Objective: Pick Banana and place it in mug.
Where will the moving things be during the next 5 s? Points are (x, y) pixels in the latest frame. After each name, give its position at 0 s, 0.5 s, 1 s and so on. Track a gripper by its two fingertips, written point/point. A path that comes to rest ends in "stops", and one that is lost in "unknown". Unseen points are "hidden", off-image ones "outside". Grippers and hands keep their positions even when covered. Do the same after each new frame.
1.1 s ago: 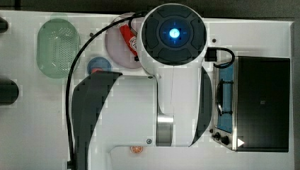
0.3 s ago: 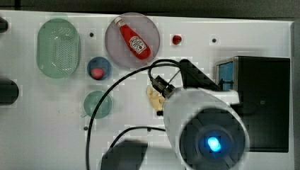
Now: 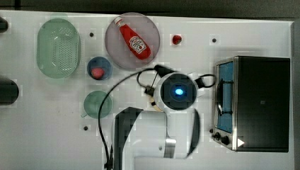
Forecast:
peeled yellow banana: (157, 99) hidden hidden hidden hidden hidden hidden (111, 107) hidden hidden hidden
gripper: (177, 103)/(154, 94) (166, 107)/(147, 112) (168, 99)/(152, 106) (162, 101)/(154, 105) (167, 103)/(158, 106) (169, 94)/(159, 98) (135, 101)/(123, 105) (100, 113)/(89, 116) (93, 106)/(82, 107) (105, 107)/(88, 108) (111, 101)/(89, 102)

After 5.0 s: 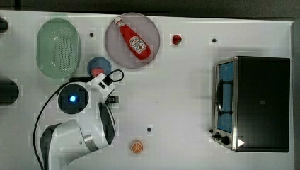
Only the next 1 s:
gripper: (111, 100)/(88, 101) (136, 94)/(109, 89) (185, 98)/(156, 82)

